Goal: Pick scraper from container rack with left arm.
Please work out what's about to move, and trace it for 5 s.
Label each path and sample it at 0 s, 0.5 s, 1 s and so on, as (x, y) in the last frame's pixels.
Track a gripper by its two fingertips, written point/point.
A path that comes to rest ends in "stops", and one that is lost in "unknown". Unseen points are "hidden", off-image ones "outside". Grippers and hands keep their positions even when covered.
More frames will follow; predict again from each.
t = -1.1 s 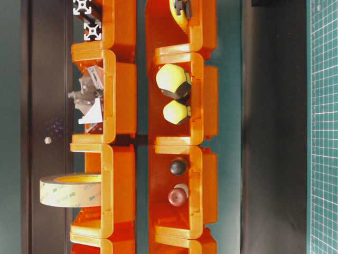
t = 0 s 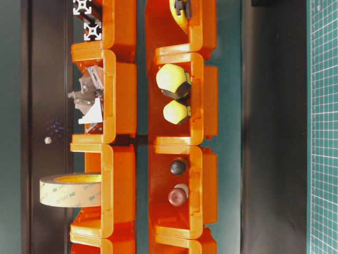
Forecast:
wooden-handled metal scraper: hidden hidden hidden hidden hidden hidden hidden (135, 243) (160, 207) (225, 168) (248, 139)
black two-finger gripper: outside outside outside outside outside outside outside outside outside (197, 177)/(213, 199) (218, 147)/(238, 161)

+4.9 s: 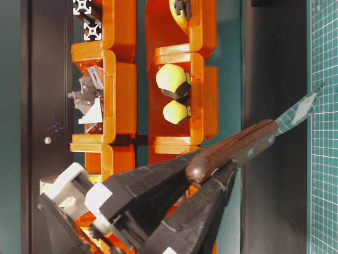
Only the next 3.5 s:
wooden-handled metal scraper: (246, 140) (254, 137) (283, 143) (306, 155) (321, 127) (333, 105) stops
black two-finger gripper: (217, 148)/(236, 162) (224, 142)/(243, 155) (235, 146)/(293, 163) (285, 195)/(331, 186) outside outside outside outside

